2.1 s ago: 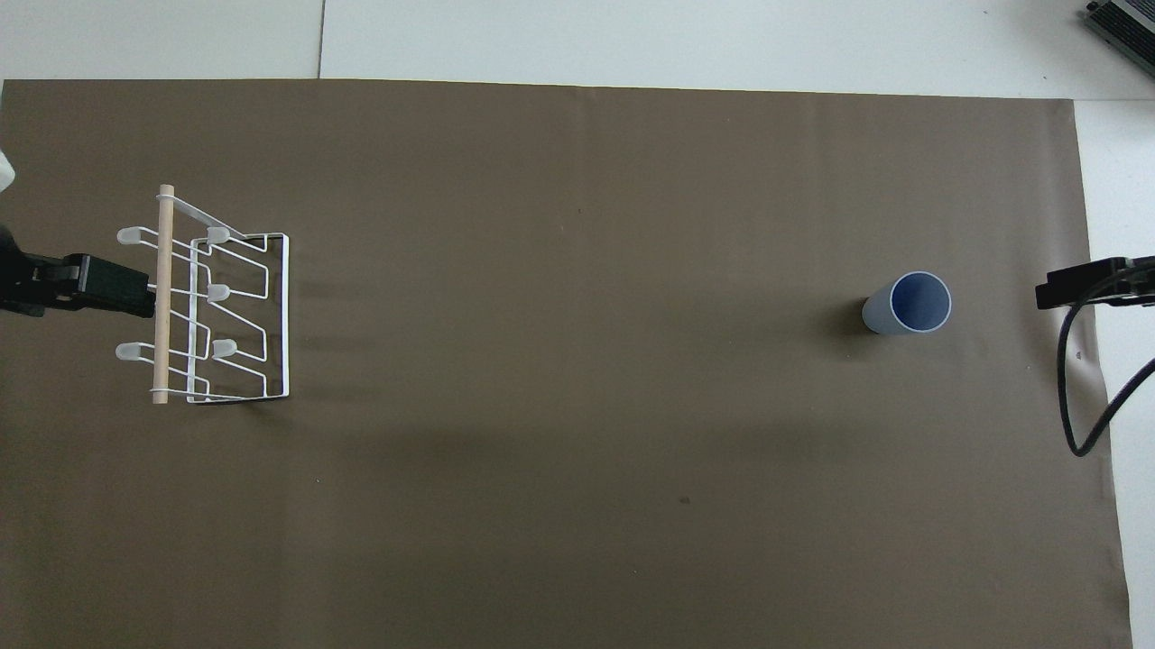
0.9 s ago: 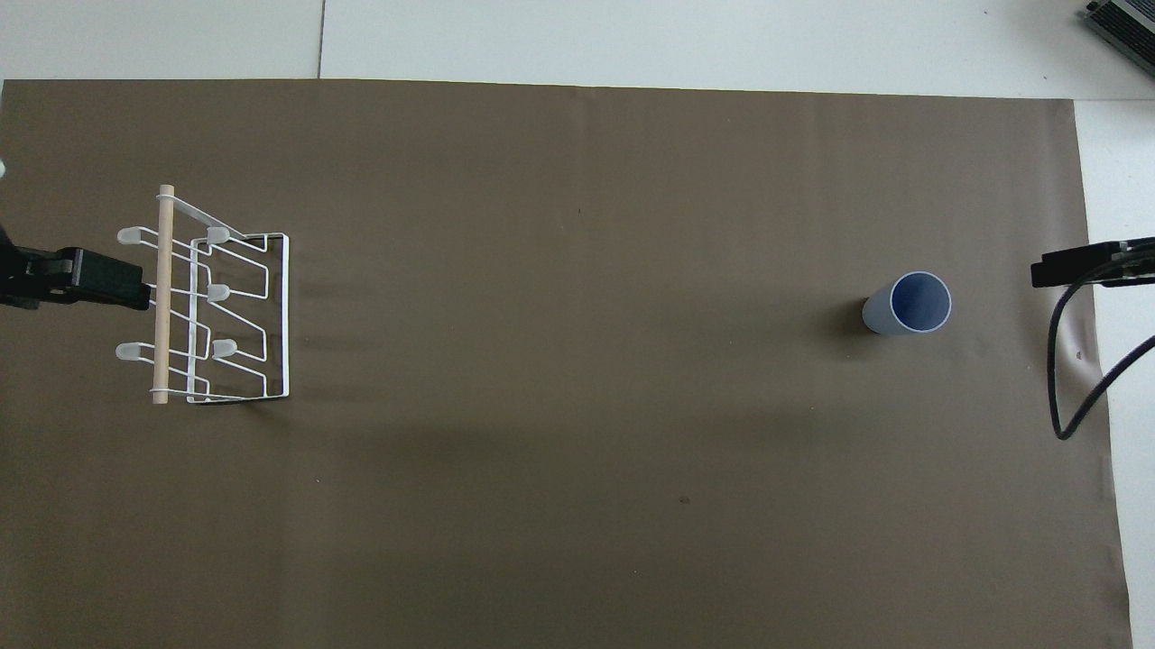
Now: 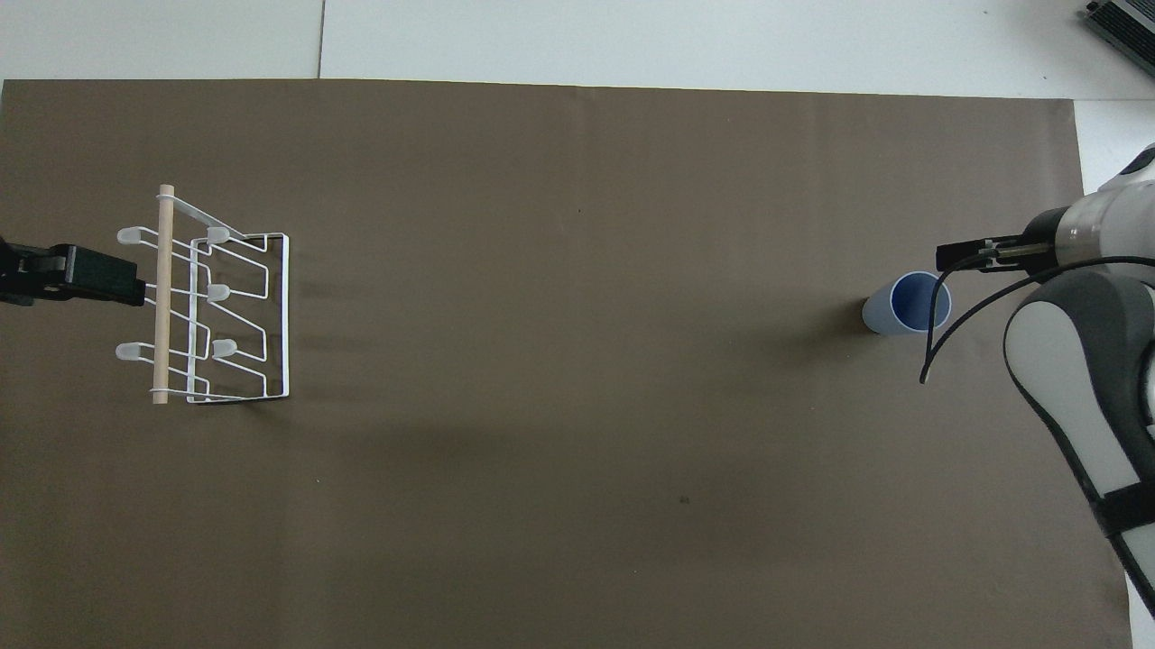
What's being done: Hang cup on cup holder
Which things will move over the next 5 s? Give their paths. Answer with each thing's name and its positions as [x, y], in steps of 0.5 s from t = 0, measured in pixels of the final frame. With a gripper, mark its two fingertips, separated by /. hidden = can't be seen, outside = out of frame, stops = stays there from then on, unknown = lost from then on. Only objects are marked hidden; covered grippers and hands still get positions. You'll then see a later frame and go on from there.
blue plastic cup: [908, 303] [908, 303] [908, 303] [908, 303] [908, 303] [907, 303] [906, 303] [904, 302] [906, 296] [904, 282] [874, 268]
robot's left gripper: [131, 291]/[26, 292] [129, 284]/[24, 284] [133, 283]/[28, 283] [134, 276]/[29, 276] [136, 278]/[31, 277] [133, 277]/[28, 275] [139, 286]/[36, 283] [134, 289]/[29, 284] [138, 295]/[34, 286] [142, 298]/[39, 289] [170, 303]/[78, 303]
robot's right gripper: [1018, 259]/[941, 264] [982, 278]/[911, 282] [980, 298]/[912, 300] [973, 303]/[906, 305] [971, 304]/[906, 306] [948, 305]/[914, 306] [932, 306]/[926, 306] [930, 306]/[927, 306] [934, 300]/[931, 300] [930, 288]/[927, 288] [898, 265]/[895, 265]

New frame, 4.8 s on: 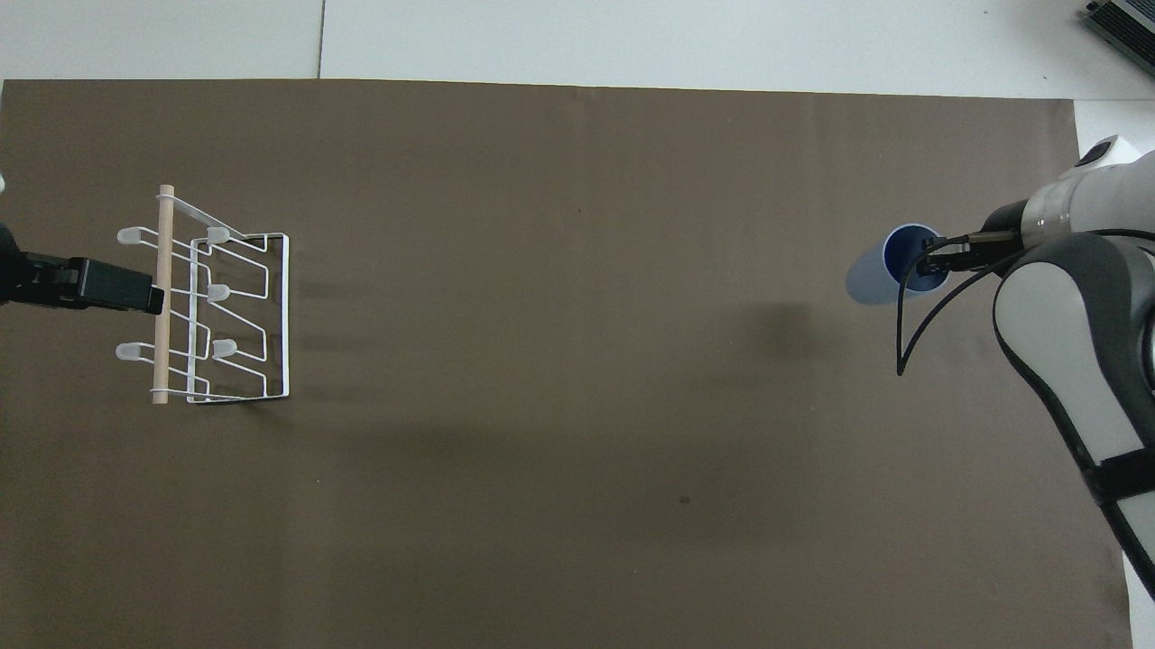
blue plastic cup: [897, 265] [828, 275] [728, 303] [657, 295] [537, 290] [449, 302] [423, 305] [422, 302] [415, 302] [367, 322] [339, 335]
robot's left gripper: [151, 300]/[54, 295] [211, 298]/[129, 325] [277, 306]/[223, 378] [291, 265]/[281, 371] [333, 235]/[352, 342] [369, 250]/[388, 355] [376, 256]/[394, 355] [383, 266]/[397, 349] [378, 266]/[391, 347] [340, 277]/[346, 353] [292, 283]/[281, 354]
robot's right gripper: [925, 269]/[921, 269] [852, 280]/[849, 279] [754, 302]/[751, 302] [683, 296]/[680, 296] [572, 290]/[569, 290] [481, 311]/[477, 310] [468, 311]/[464, 310] [470, 310]/[466, 308] [486, 324]/[441, 313] [524, 315]/[452, 294] [639, 235]/[575, 220]

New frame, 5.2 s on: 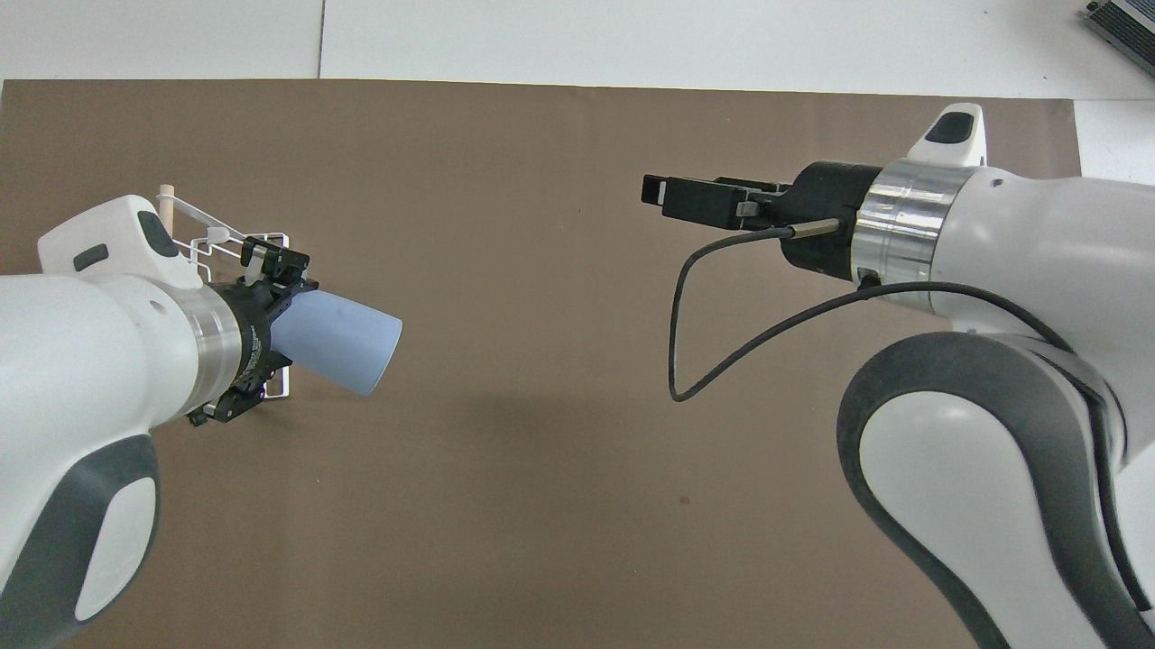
blue plastic cup: [334, 339] [248, 269] [220, 206] [209, 179] [212, 193] [217, 212] [221, 226] [233, 240] [245, 249] stops
robot's left gripper: [303, 283]/[281, 350] [220, 215]/[178, 273] [192, 147]/[142, 196] [180, 124]/[131, 168] [187, 142]/[139, 183] [193, 161]/[145, 200] [198, 178]/[150, 216] [199, 186]/[153, 224] [203, 177]/[141, 228] [214, 167]/[149, 216] [201, 171]/[120, 210]
robot's right gripper: [723, 195]/[654, 192] [851, 201]/[769, 227] [966, 256]/[878, 288] [1012, 291]/[920, 310] [1047, 296]/[953, 304] [1074, 267]/[978, 272] [1068, 267]/[974, 272] [1063, 282]/[970, 287] [1070, 284]/[976, 288] stops

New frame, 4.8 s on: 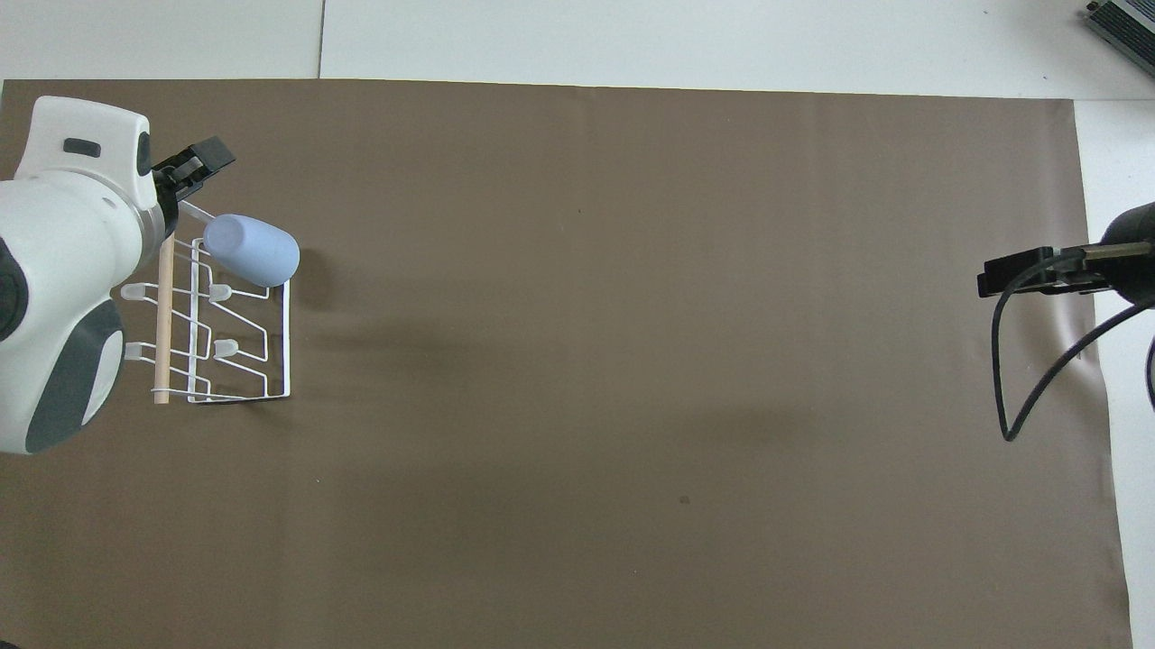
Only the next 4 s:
robot's left gripper: [207, 157]/[137, 204] [188, 206]/[95, 234] [145, 297]/[35, 297] [130, 319]/[17, 324] [105, 324]/outside [100, 327]/outside [101, 334]/outside stops

